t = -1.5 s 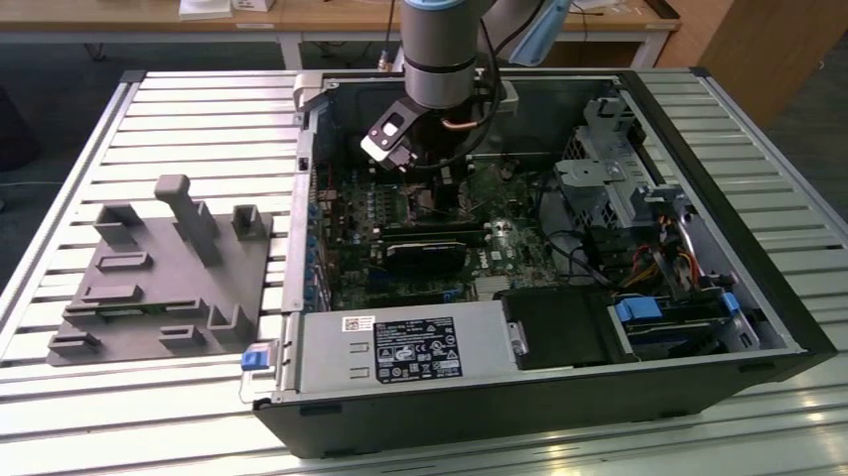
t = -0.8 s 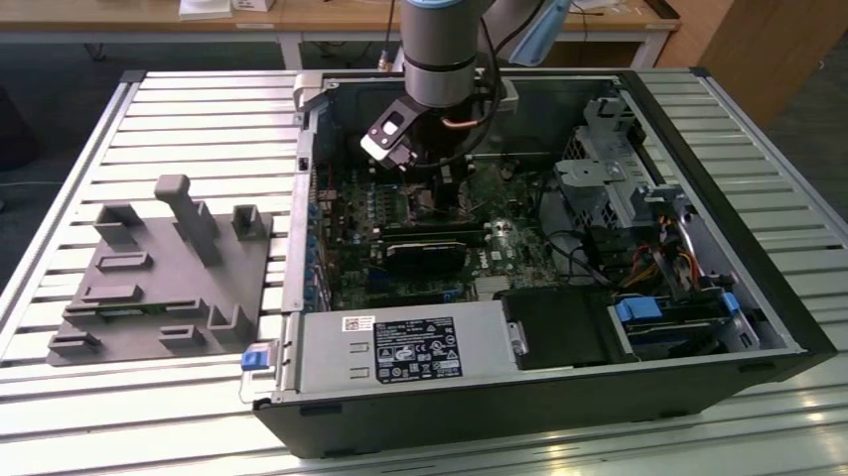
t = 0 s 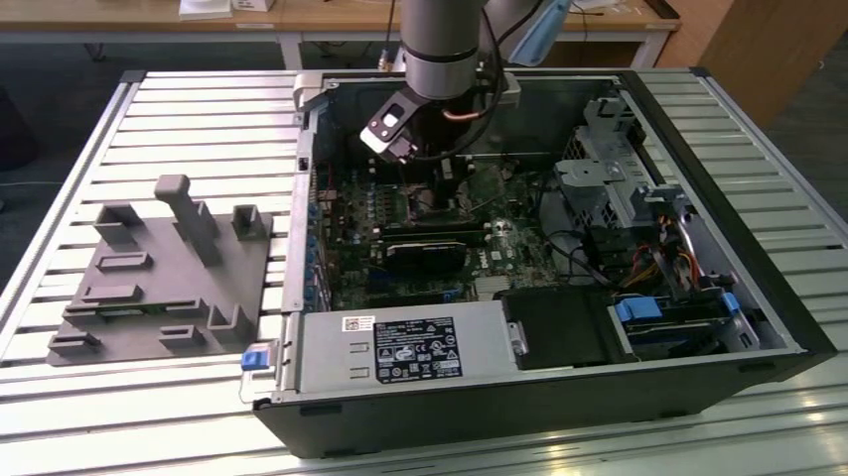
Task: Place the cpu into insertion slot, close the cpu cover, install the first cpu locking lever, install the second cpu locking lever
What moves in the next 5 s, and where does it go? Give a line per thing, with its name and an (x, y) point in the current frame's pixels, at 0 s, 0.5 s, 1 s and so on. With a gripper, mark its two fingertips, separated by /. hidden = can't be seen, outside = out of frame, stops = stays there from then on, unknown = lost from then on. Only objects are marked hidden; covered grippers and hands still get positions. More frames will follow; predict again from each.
gripper: (440, 216)/(435, 192) (439, 211)/(436, 199) (438, 206)/(437, 203) (438, 204)/(438, 204) (438, 203)/(438, 203) (438, 203)/(438, 202) (438, 201)/(438, 201) (438, 200)/(438, 200) (438, 199)/(438, 199) (439, 197)/(438, 196) (439, 190)/(439, 189)

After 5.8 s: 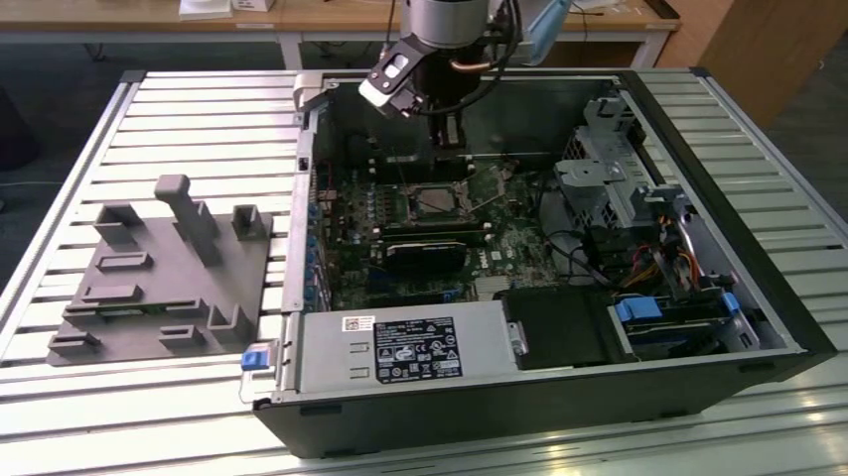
gripper: (441, 176)/(441, 176) (441, 178)/(441, 178) (442, 180)/(442, 180) (448, 177)/(448, 177) (456, 178)/(455, 177) (462, 178)/(462, 178) (470, 179)/(470, 179) (479, 179)/(479, 179) (484, 179)/(484, 179) (488, 181)/(488, 180) (494, 181)/(494, 181)

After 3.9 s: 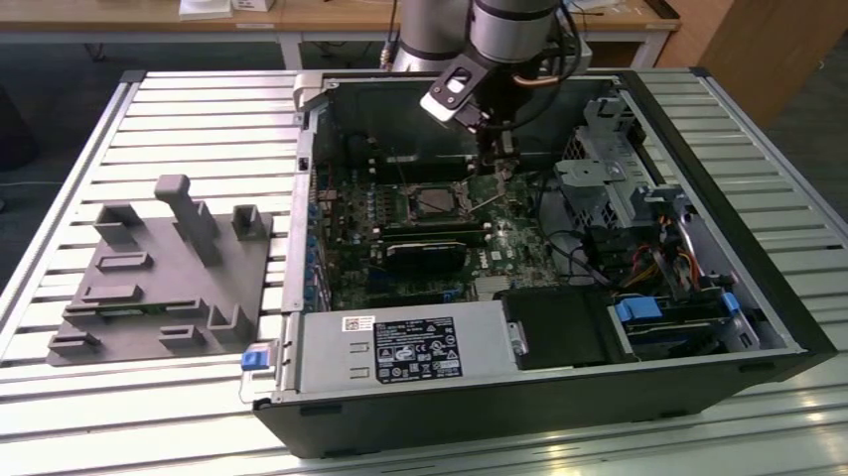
gripper: (483, 179)/(483, 179) (487, 180)/(487, 180) (493, 181)/(493, 181) (498, 181)/(498, 180) (503, 180)/(503, 180) (506, 180)/(506, 180) (510, 180)/(510, 179) stops

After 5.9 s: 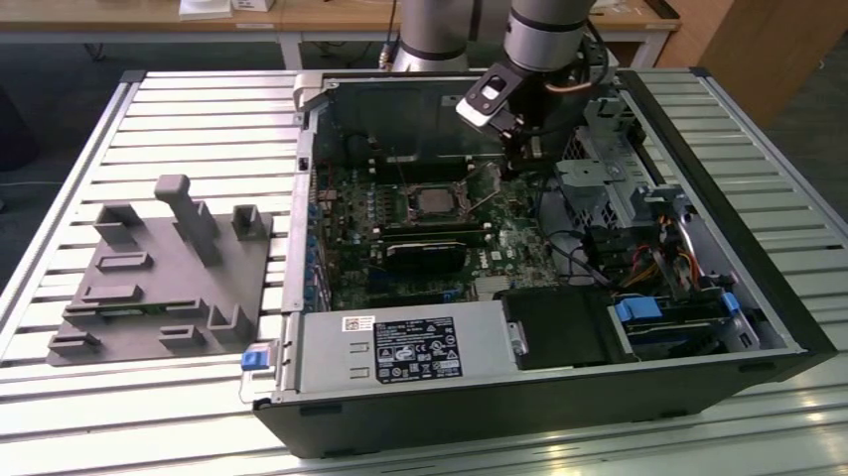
metal cpu locking lever: (482, 201) (480, 199) (477, 197) (472, 196) (469, 195) (466, 195) (463, 195) (460, 194) (459, 195) stops
gripper: (507, 182)/(507, 182) (501, 182)/(501, 182) (492, 183)/(492, 183) (484, 183)/(484, 183) (477, 184)/(477, 183) (470, 184)/(470, 184) (465, 185)/(464, 184) (462, 186)/(462, 186) (459, 189)/(459, 189) (452, 191)/(452, 191) (447, 194)/(447, 194)

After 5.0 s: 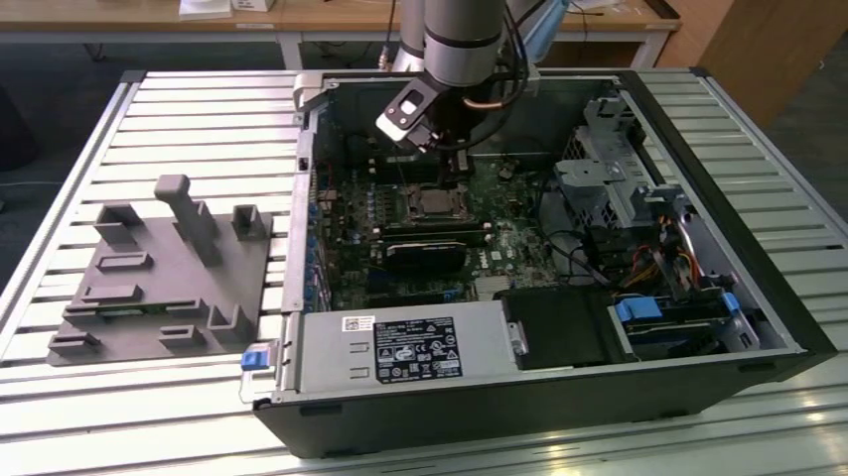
metal cpu locking lever: (453, 198) (451, 200) (448, 202) (446, 204) (444, 207) (442, 210) stops
gripper: (447, 194)/(447, 194) (444, 197)/(444, 197) (439, 198)/(439, 197) (433, 199)/(433, 199) (430, 201)/(430, 201) (426, 203)/(426, 202) (424, 204)/(424, 204) (423, 206)/(423, 206) (423, 204)/(423, 204) (429, 204)/(429, 203) (434, 203)/(434, 203)

